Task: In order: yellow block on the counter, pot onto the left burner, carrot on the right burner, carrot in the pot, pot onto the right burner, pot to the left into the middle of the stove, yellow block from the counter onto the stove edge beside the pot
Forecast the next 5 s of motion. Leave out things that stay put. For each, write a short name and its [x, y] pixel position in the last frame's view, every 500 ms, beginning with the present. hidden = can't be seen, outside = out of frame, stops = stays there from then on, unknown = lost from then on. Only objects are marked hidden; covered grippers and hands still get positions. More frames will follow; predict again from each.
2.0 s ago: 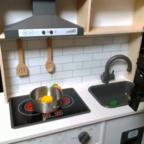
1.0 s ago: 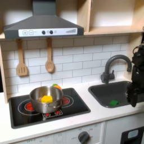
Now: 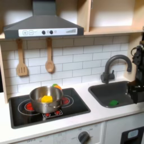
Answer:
gripper: outside [143, 90] [141, 76] outside outside outside [143, 76] [143, 77] [139, 83] [135, 91] [117, 85]

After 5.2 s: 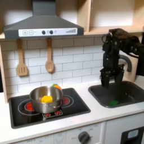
gripper: [113, 84] [112, 83] [112, 83] [112, 83] [112, 83] [112, 83] [112, 83] [111, 83] [104, 81] [94, 75] [84, 80]

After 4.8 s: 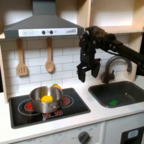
gripper: [89, 76] [76, 85] [68, 87] [63, 87] [58, 89] [51, 92] [49, 94] [53, 96] [49, 100] [49, 100] [50, 99]

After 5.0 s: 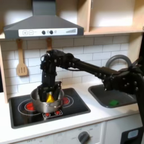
yellow block: [50, 101] [51, 99] [54, 96] [56, 94] [58, 88] [62, 81] [71, 85] [75, 90] [75, 96] [76, 99] [76, 99]
steel pot: [47, 99] [48, 98] [49, 98] [49, 98] [50, 98] stops
toy carrot: [58, 89] [61, 92] [63, 93] [63, 93] [64, 93] [65, 92] [66, 92] stops
gripper: [50, 99] [51, 96] [53, 92] [55, 93] [57, 82] [61, 77] [71, 80] [75, 86] [76, 94] [77, 96] [78, 96]

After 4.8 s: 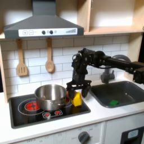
yellow block: [76, 99] [77, 99] [77, 99] [77, 99] [77, 99] [77, 99] [77, 99] [77, 99] [78, 98] [82, 97] [88, 97]
gripper: [78, 96] [78, 96] [80, 92] [80, 92] [79, 94] [78, 97] [78, 101] [78, 101] [78, 99] [84, 97] [89, 99]

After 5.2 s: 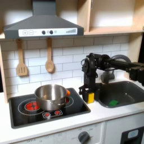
gripper: [90, 99] [91, 99] [90, 95] [84, 86] [76, 87] [70, 85] [69, 85] [60, 87] [56, 90] [56, 98] [49, 99]

